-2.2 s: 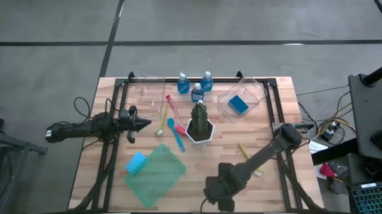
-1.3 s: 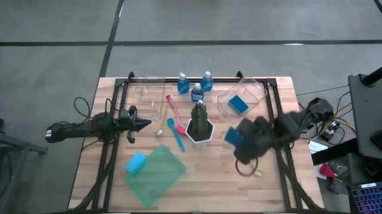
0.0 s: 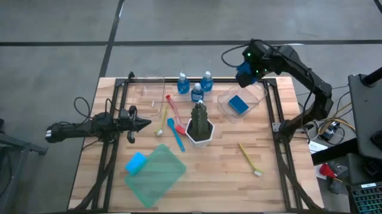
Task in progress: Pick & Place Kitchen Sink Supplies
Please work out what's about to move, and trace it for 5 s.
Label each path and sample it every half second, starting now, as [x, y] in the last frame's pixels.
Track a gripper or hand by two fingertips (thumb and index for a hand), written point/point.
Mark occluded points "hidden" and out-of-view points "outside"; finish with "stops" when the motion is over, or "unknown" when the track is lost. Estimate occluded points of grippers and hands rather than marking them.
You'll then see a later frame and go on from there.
blue sponge: [246, 74] [245, 84] [243, 95] [241, 99] [240, 101] stops
robot's right gripper: [244, 78]/[254, 72] [241, 89]/[249, 83] [239, 100]/[247, 94] [238, 105]/[246, 100] [236, 106]/[244, 101] [236, 106]/[244, 101] [237, 106]/[245, 102] [235, 105]/[243, 101] stops

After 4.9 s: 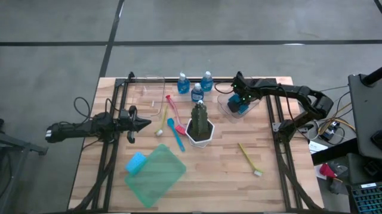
robot's left gripper: [151, 123]/[151, 123] [151, 122]/[151, 122] [140, 110]/[140, 110] [143, 118]/[145, 119] [127, 140]/[136, 145] [123, 149]/[133, 155] [124, 154]/[136, 160] [128, 156]/[140, 165] [132, 161]/[143, 169] [128, 161]/[140, 170] [129, 163]/[139, 171]
robot's right gripper: [234, 108]/[244, 102] [234, 100]/[245, 93] [236, 88]/[247, 84] [232, 89]/[241, 84] [234, 91]/[242, 81] [236, 92]/[243, 80] [236, 92]/[243, 81] [236, 94]/[242, 83] stops

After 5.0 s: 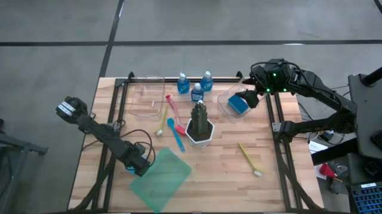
blue sponge: [135, 165] [135, 165] [137, 165] [141, 162] [149, 150] [161, 132] [159, 125] [160, 124] [169, 136] [171, 137] [171, 138]
robot's left gripper: [129, 163]/[139, 171] [130, 163]/[138, 170] [132, 167]/[140, 173] [136, 164]/[144, 169] [146, 153]/[153, 154] [162, 135]/[163, 136] [163, 126]/[161, 130] [165, 123]/[164, 132] [174, 137]/[173, 146] stops
robot's right gripper: [235, 94]/[242, 83] [235, 94]/[242, 83] [235, 94]/[242, 83] [234, 93]/[241, 82] [233, 92]/[238, 82] [233, 95]/[231, 87] [234, 99]/[227, 92] [212, 113]/[207, 105] [188, 133]/[184, 123] [175, 141]/[175, 129] [173, 143]/[173, 130]

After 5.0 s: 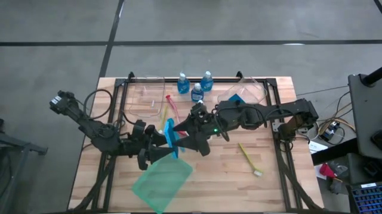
blue sponge: [171, 138] [171, 138] [171, 139] [171, 139] [172, 139] [173, 138] [178, 135] [199, 119] [219, 98] [235, 80] [242, 81]
robot's left gripper: [174, 139]/[173, 148] [174, 139]/[173, 149] [174, 139]/[173, 149] [174, 139]/[173, 149] [174, 140]/[173, 149] [174, 140]/[173, 150] [175, 144]/[173, 155] [165, 139]/[162, 151] [155, 127]/[151, 140] stops
robot's right gripper: [173, 143]/[173, 130] [172, 140]/[172, 127] [167, 144]/[167, 131] [167, 144]/[167, 131] [167, 142]/[167, 132] [168, 141]/[167, 132] [173, 139]/[170, 128] [193, 126]/[191, 115] [219, 98]/[225, 90] [227, 83]/[235, 76] [237, 83]/[243, 76]

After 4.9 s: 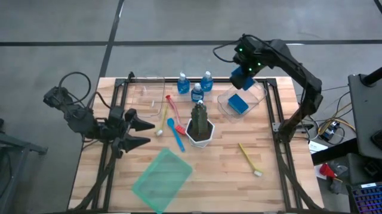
blue sponge: [242, 78] [242, 90] [241, 100] [239, 103] stops
robot's left gripper: [154, 126]/[150, 138] [153, 122]/[150, 134] [153, 120]/[151, 131] [153, 119]/[151, 130] [153, 119]/[151, 129] [153, 119]/[151, 129] [153, 120]/[152, 130] [154, 122]/[153, 131] [154, 117]/[154, 127] [147, 83]/[152, 89] [160, 57]/[167, 61]
robot's right gripper: [236, 81]/[243, 74] [235, 93]/[241, 86] [235, 103]/[240, 97] [234, 105]/[239, 100] [233, 105]/[238, 100] [233, 106]/[238, 99] [233, 103]/[240, 95] [232, 93]/[241, 87] [223, 91]/[230, 86] [217, 100]/[223, 92] [215, 104]/[218, 94]

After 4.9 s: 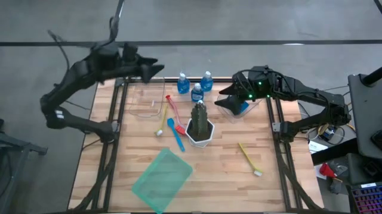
blue dish soap bottle: [183, 84] [183, 84] [183, 84] [183, 84] [183, 84] [183, 84] [183, 84] [183, 83] [179, 81] [170, 77] [155, 77]
human hand: outside outside outside [147, 202]/[148, 195] [150, 201]/[151, 194] [155, 200]/[156, 193] outside outside outside outside outside
robot's left gripper: [157, 60]/[164, 65] [172, 53]/[180, 60] [177, 63]/[183, 71] [176, 63]/[182, 72] [176, 67]/[181, 76] [180, 71]/[184, 80] [181, 73]/[183, 78] [180, 75]/[182, 78] [177, 70]/[179, 74] [166, 66]/[168, 69] [150, 65]/[154, 69]
robot's right gripper: [215, 103]/[219, 93] [214, 105]/[215, 94] [220, 100]/[219, 87] [226, 80]/[229, 68] [223, 77]/[227, 65] [223, 77]/[227, 66] [223, 76]/[227, 65] [222, 76]/[227, 65] [223, 73]/[229, 62] [224, 70]/[230, 59] [224, 69]/[230, 58]

